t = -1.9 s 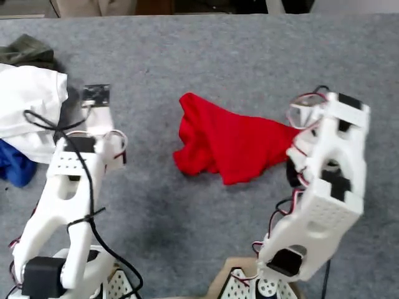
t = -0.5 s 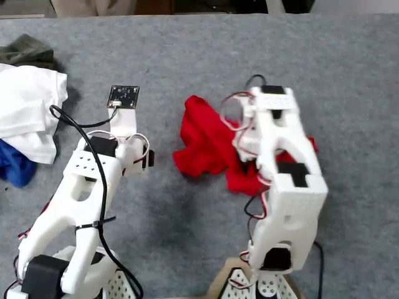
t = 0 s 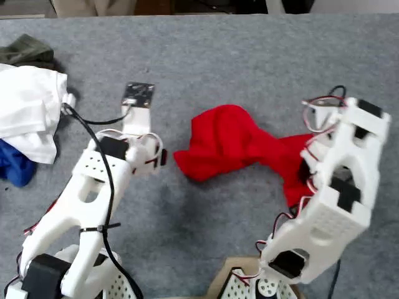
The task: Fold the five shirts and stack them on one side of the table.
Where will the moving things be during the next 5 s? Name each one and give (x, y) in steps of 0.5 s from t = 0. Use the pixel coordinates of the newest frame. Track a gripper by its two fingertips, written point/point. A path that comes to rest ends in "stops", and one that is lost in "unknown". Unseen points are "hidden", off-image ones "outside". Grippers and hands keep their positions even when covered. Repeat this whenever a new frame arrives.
red shirt: (248, 153) (257, 161) (265, 169) (267, 176) (266, 183) (265, 189) (264, 195) (257, 196) stops
left gripper: (162, 166)/(144, 166) (193, 151)/(177, 150) (218, 144)/(204, 142) (214, 165)/(207, 162) (206, 192)/(199, 189) (199, 219)/(191, 215) (191, 233)/(182, 228) (183, 194)/(168, 188) stops
right gripper: (302, 179)/(309, 183) (317, 191)/(323, 195) (329, 201)/(334, 205) (328, 198)/(335, 203) (328, 185)/(337, 191) (328, 172)/(340, 179) (320, 158)/(334, 166) (278, 141)/(297, 145) (269, 146)/(291, 149) (281, 150)/(297, 154) (281, 149)/(293, 152)

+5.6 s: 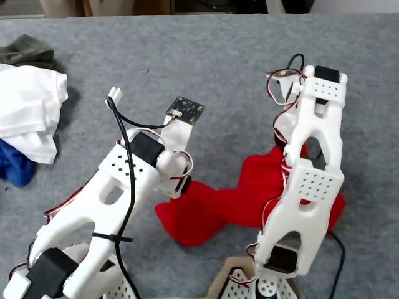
red shirt: (257, 196) (262, 187) (273, 175) (284, 163) (289, 159) (290, 175) (291, 180) (292, 183) (291, 196) (291, 202) (282, 187)
left gripper: (183, 194)/(168, 188) (185, 182)/(170, 177) (193, 164)/(175, 161) (201, 146)/(180, 145) (211, 140)/(190, 137) (238, 162)/(218, 155) (240, 171)/(221, 163) (236, 178)/(219, 168) (249, 192)/(231, 183) (282, 183)/(265, 173) (268, 143)/(257, 137)
right gripper: (281, 147)/(289, 149) (299, 123)/(307, 126) (333, 95)/(341, 99) (351, 74)/(360, 77) (348, 67)/(360, 68) (366, 98)/(378, 97) (373, 110)/(385, 108) (378, 116)/(390, 115) outside outside outside

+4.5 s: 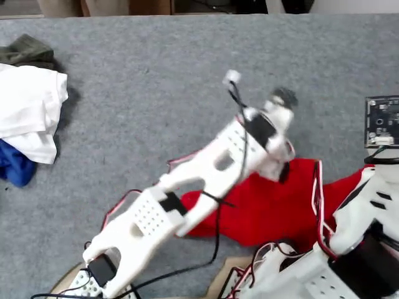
red shirt: (291, 202) (282, 187) (260, 166) (196, 134) (192, 137) stops
left gripper: (282, 183)/(265, 173) (268, 143)/(257, 137) (231, 102)/(225, 100) (127, 71)/(121, 74) (117, 98)/(110, 102) (113, 87)/(95, 99) (99, 88)/(82, 101) (95, 101)/(81, 111) (93, 106)/(82, 113) (90, 111)/(83, 115) (92, 113)/(87, 116)
right gripper: outside outside outside (295, 125)/(314, 122) (268, 113)/(287, 110) (244, 100)/(263, 97) (244, 98)/(263, 95) (244, 98)/(263, 95) (244, 97)/(263, 94) (244, 96)/(263, 93) (235, 98)/(253, 94)

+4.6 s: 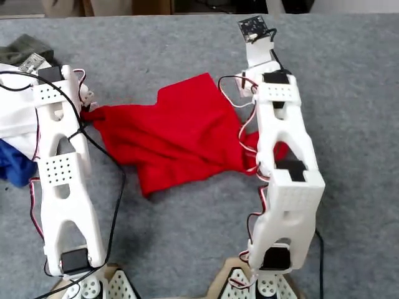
left gripper: (89, 112)/(84, 115) (93, 113)/(88, 116) (97, 114)/(91, 116) (101, 115)/(95, 117) (105, 116)/(99, 118) (106, 116)/(100, 118) stops
right gripper: (244, 96)/(262, 93) (233, 98)/(250, 94) (222, 101)/(238, 95) (211, 103)/(226, 97) (211, 107)/(225, 103) (220, 112)/(231, 110) (228, 119)/(238, 117) (231, 107)/(243, 103) (227, 102)/(242, 99) (220, 103)/(234, 102) (218, 103)/(228, 102)

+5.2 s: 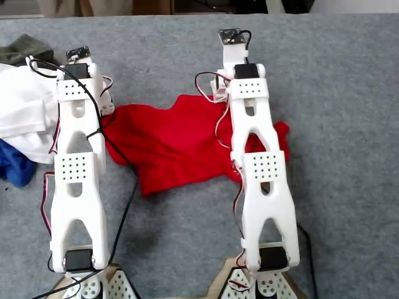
red shirt: (191, 141) (191, 141) (195, 129) (208, 102) (224, 97) (238, 112) (231, 116) (201, 117) (186, 126) (185, 128) (184, 130)
left gripper: (108, 117)/(102, 119) (108, 117)/(102, 119) (109, 105)/(103, 107) (114, 55)/(106, 56) (106, 42)/(95, 44) (87, 71)/(74, 73) (87, 81)/(74, 83) (110, 62)/(101, 64) (112, 53)/(104, 56) (102, 58)/(90, 65) (92, 64)/(77, 74)
right gripper: (219, 102)/(227, 102) (219, 103)/(226, 102) (233, 70)/(241, 69) (286, 26)/(297, 24) outside outside (383, 0)/(395, 0) outside (273, 20)/(292, 17) (257, 47)/(276, 43) (241, 73)/(259, 68)

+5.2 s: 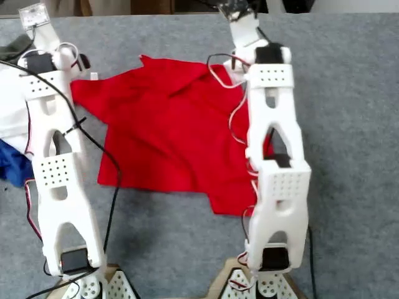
red shirt: (184, 131) (184, 131) (184, 131) (184, 131) (184, 131) (183, 133) (183, 135) (183, 139) (185, 145) (186, 150) (186, 151)
left gripper: (88, 66)/(71, 78) (86, 79)/(72, 89) (90, 91)/(77, 97) (102, 98)/(87, 103) (120, 150)/(104, 149) (118, 166)/(105, 165) (116, 181)/(106, 181) (114, 167)/(103, 168) (111, 146)/(99, 148) (108, 125)/(95, 128) (108, 110)/(95, 115)
right gripper: (235, 83)/(252, 78) (229, 89)/(246, 85) (216, 104)/(232, 99) (215, 118)/(230, 112) (221, 115)/(236, 110) (227, 124)/(238, 120) (232, 133)/(241, 131) (240, 129)/(248, 127) (249, 121)/(257, 119) (258, 112)/(266, 111) (250, 111)/(259, 108)

